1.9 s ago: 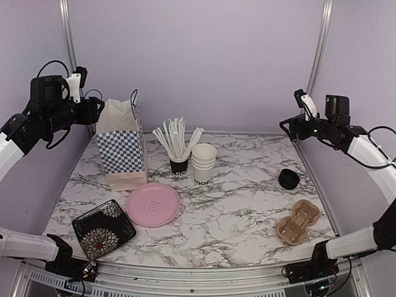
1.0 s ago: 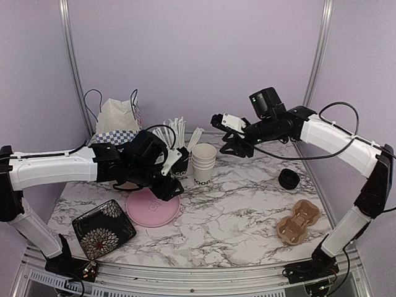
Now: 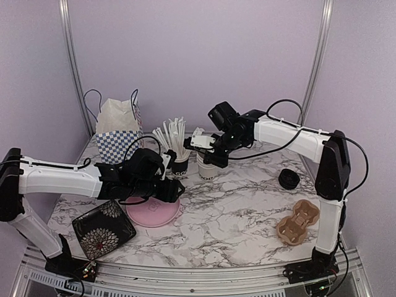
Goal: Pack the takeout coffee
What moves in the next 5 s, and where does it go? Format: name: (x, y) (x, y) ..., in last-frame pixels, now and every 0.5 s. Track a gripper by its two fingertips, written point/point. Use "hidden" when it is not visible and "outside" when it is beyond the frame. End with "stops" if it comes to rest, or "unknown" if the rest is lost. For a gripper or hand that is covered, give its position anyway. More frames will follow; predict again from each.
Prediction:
white paper cup: (207, 157) (216, 151) (226, 155) (229, 154) (231, 139) (233, 136) (231, 130) (218, 198) (202, 206) (200, 213) (200, 214)
stack of white paper cups: (207, 163) (215, 158) (225, 164) (228, 163) (225, 160) (226, 159) (222, 158) stops
robot's left gripper: (169, 185)/(184, 190) (174, 185)/(189, 189) (181, 185)/(195, 189) (183, 188)/(197, 193) (187, 185)/(201, 190) (188, 186)/(202, 191) (184, 182)/(199, 187) (153, 162)/(169, 163) (152, 164)/(168, 165) (154, 168)/(169, 170) (156, 167)/(172, 170)
robot's right gripper: (206, 163)/(206, 162) (214, 153)/(214, 153) (225, 152)/(225, 151) (226, 151)/(226, 151) (231, 128)/(232, 128) (232, 133)/(232, 132) (233, 126)/(233, 126) (222, 201)/(221, 201) (205, 210)/(205, 209) (204, 217)/(203, 215) (212, 213)/(209, 202)

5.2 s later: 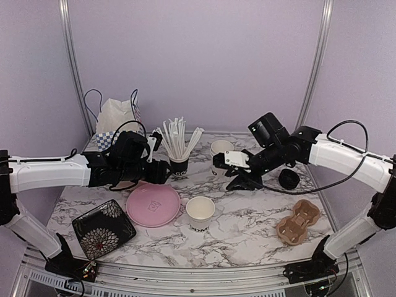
black cup lid: (289, 178) (289, 178) (289, 178) (289, 178) (282, 161) (274, 144) (249, 137) (249, 134) (249, 134) (248, 137) (248, 142)
robot's left gripper: (157, 168)/(172, 171) (160, 171)/(175, 174) (163, 171)/(177, 175) (163, 171)/(178, 175) (164, 170)/(178, 173) (175, 164)/(189, 171) (209, 151)/(222, 167) (229, 134)/(245, 157) (240, 134)/(254, 158) (239, 130)/(255, 155) (240, 130)/(254, 152)
robot's right gripper: (228, 188)/(228, 176) (275, 170)/(282, 163) (280, 177)/(288, 172) (282, 178)/(285, 176) (283, 177)/(284, 176) (274, 151)/(274, 151) (251, 142)/(250, 142) (254, 140)/(253, 139) (255, 140)/(254, 139) (254, 142)/(253, 141) (255, 145)/(250, 141)

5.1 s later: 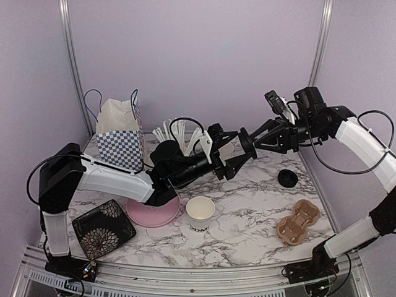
black cup lid: (248, 144) (230, 189) (221, 215) (221, 215) (221, 215) (221, 215) (220, 214) (220, 214) (220, 213) (220, 197) (221, 181)
robot's left gripper: (237, 134)/(251, 155) (216, 151)/(228, 167) (186, 163)/(205, 176) (171, 162)/(193, 174) (166, 163)/(188, 175) (165, 164)/(187, 175) (181, 184)/(200, 195) (181, 192)/(193, 198) (188, 197)/(191, 199) (184, 197)/(185, 198) (181, 194)/(188, 198)
robot's right gripper: (255, 145)/(250, 140) (251, 159)/(251, 152) (245, 200)/(245, 193) (232, 222)/(230, 214) (230, 223)/(228, 216) (229, 225)/(226, 216) (232, 222)/(229, 211) (232, 224)/(229, 214) (230, 225)/(227, 217) (230, 224)/(228, 220) (232, 222)/(232, 221)

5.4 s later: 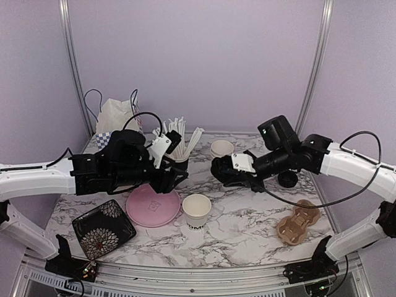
black cup lid: (221, 169) (212, 144) (214, 143) (215, 144) (214, 143) (208, 154) (195, 179) (191, 195) (196, 197) stops
robot's left gripper: (174, 163)/(188, 176) (190, 139)/(211, 168) (194, 135)/(217, 162) (200, 139)/(223, 167) (203, 137)/(224, 160) (194, 140)/(213, 161) (180, 170)/(195, 186) (182, 189)/(195, 204) (187, 190)/(200, 203) stops
robot's right gripper: (225, 185)/(225, 182) (222, 155)/(220, 153) (226, 151)/(224, 150) (225, 151)/(223, 150) (225, 151)/(223, 149) (238, 140)/(233, 131) (228, 165)/(230, 156) (227, 176)/(228, 168) (227, 181)/(228, 173) stops

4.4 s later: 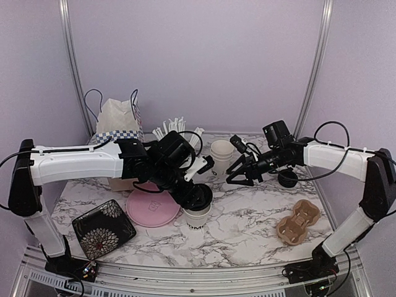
black cup lid: (199, 197) (198, 198) (197, 201) (199, 203) stops
robot's left gripper: (190, 190)/(203, 203) (190, 191)/(202, 204) (188, 194)/(200, 207) (192, 195)/(204, 208) (188, 185)/(207, 203) (176, 190)/(196, 196) (188, 197)/(203, 199) (190, 199)/(202, 201) (190, 196)/(203, 197) (186, 183)/(204, 189) (173, 203)/(188, 201)
robot's right gripper: (227, 181)/(227, 173) (227, 181)/(227, 173) (227, 181)/(227, 173) (227, 181)/(227, 173) (229, 183)/(231, 176) (219, 206)/(220, 205) (215, 205)/(215, 204) (213, 206)/(213, 207) (212, 205)/(213, 205) (215, 204)/(215, 203) (212, 195)/(214, 194)

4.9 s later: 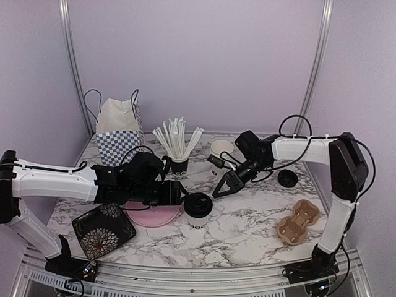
white paper cup: (198, 212) (197, 213) (196, 213) (197, 215) (196, 215) (197, 215) (198, 215) (199, 210) (197, 211) (193, 214) (191, 215)
black cup lid: (198, 205) (197, 206) (196, 207) (197, 208) (196, 209) (197, 209) (198, 209) (199, 205) (198, 205) (194, 207) (191, 208)
robot's left gripper: (172, 197)/(188, 196) (179, 204)/(191, 202) (185, 203)/(195, 203) (185, 201)/(197, 203) (167, 199)/(180, 197) (175, 215)/(184, 213) (178, 215)/(188, 213) (176, 211)/(187, 212) (175, 195)/(189, 199) (176, 193)/(192, 199) (145, 154)/(171, 161)
robot's right gripper: (214, 196)/(216, 195) (208, 199)/(210, 198) (208, 202)/(210, 202) (208, 202)/(209, 202) (208, 202)/(209, 202) (208, 203)/(209, 203) (209, 202)/(210, 202) (209, 200)/(210, 200) (211, 186)/(212, 182) (213, 196)/(214, 193) (208, 193)/(205, 175)

